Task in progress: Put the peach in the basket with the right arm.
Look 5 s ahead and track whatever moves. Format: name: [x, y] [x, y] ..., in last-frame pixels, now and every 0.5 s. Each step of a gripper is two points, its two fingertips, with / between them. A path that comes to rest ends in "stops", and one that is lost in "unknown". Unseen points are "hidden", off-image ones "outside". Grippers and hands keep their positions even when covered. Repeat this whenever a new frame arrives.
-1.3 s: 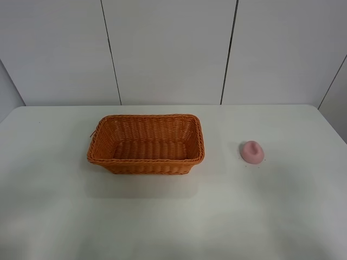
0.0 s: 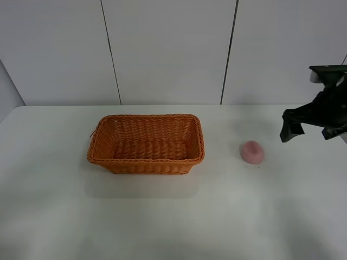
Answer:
pink peach: [253, 152] [253, 153] [253, 153] [254, 153] [251, 127] [249, 99] [198, 103] [157, 132] [147, 145] [145, 147] [145, 147]
black robot gripper: [284, 142]/[326, 139] [270, 147]/[306, 144] [256, 152]/[286, 148] [243, 156]/[265, 153] [243, 129]/[260, 125] [244, 101]/[255, 95] [193, 104]/[201, 96] [153, 132]/[159, 126] [137, 145]/[163, 129] [129, 111]/[161, 98] [185, 92]/[216, 86]

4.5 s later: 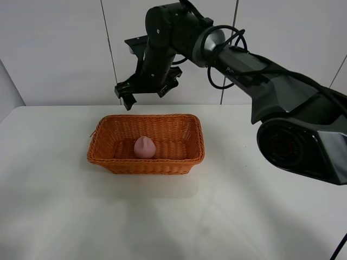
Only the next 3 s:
black robot gripper: [128, 110]/[161, 97] [188, 91]/[218, 85] [247, 82]/[279, 82] [260, 97]/[295, 96] [290, 148]/[326, 146] outside outside

